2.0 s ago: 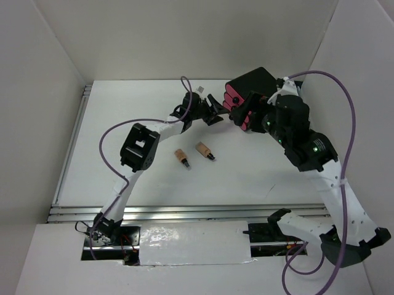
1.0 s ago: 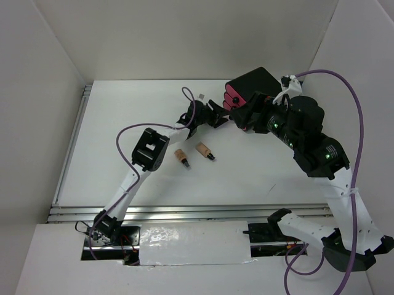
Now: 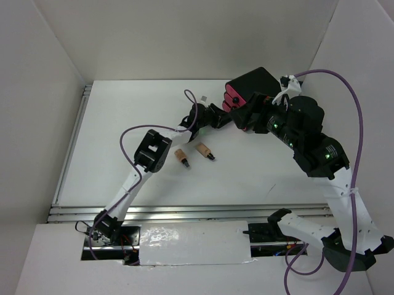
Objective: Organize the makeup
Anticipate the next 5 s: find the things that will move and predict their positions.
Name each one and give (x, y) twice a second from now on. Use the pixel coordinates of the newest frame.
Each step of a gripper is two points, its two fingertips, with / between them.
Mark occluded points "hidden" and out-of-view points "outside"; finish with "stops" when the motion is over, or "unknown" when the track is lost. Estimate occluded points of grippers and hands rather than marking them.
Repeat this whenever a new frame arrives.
pink drawer with black knob: (238, 113) (229, 117) (225, 119) stops
beige foundation bottle: (205, 151) (205, 151) (205, 151) (205, 151) (205, 151) (205, 150) (204, 149) hidden hidden (221, 116) (220, 120)
robot's left gripper: (230, 120)/(232, 115) (216, 123)/(219, 118) (208, 127)/(215, 116) (182, 106)/(192, 93) (140, 132)/(158, 121) (137, 147)/(156, 139) (138, 146)/(158, 138) (138, 143)/(158, 136) (139, 143)/(158, 136) (140, 145)/(159, 138) (138, 147)/(157, 140)
robot's right gripper: (230, 110)/(251, 113) (228, 110)/(248, 112) (223, 112)/(243, 114) (209, 128)/(229, 129) (196, 152)/(214, 145) (199, 153)/(209, 149) (201, 148)/(208, 145) (219, 103)/(226, 100) (220, 109)/(227, 106) (219, 117)/(226, 113) (214, 112)/(227, 108)

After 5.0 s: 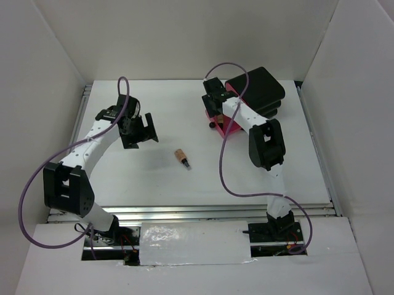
beige foundation bottle: (182, 158) (182, 158) (182, 158) (183, 156) (206, 125) (229, 116) (229, 118) (228, 120) stops
robot's left gripper: (138, 147)/(157, 140) (132, 143)/(151, 134) (131, 152)/(151, 142) (130, 152)/(150, 141) (131, 149)/(151, 140) (132, 147)/(152, 138) stops
robot's right gripper: (215, 113)/(227, 109) (171, 128)/(191, 121) (170, 155)/(185, 148) (177, 159)/(185, 155) (205, 121)/(213, 118) (227, 113)/(235, 111) (225, 115)/(233, 114) (225, 119)/(233, 117) (222, 119)/(236, 117) (204, 123)/(209, 121) (209, 134)/(214, 131)

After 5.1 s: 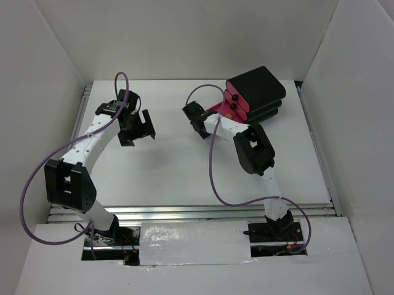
pink drawer with black knob: (225, 120) (228, 118) (233, 116) (238, 114) stops
robot's left gripper: (134, 145)/(154, 137) (136, 140)/(155, 132) (137, 139)/(157, 132) (137, 137)/(157, 130) (137, 137)/(157, 129) (129, 123)/(150, 115) (98, 116)/(123, 106) (90, 126)/(115, 114) stops
robot's right gripper: (210, 134)/(215, 130) (218, 129)/(224, 125) (227, 123)/(233, 120) (233, 122)/(239, 118) (228, 122)/(236, 119) (209, 98)/(232, 97) (242, 101)/(269, 104) (280, 120)/(306, 128) (274, 121)/(300, 128) stops

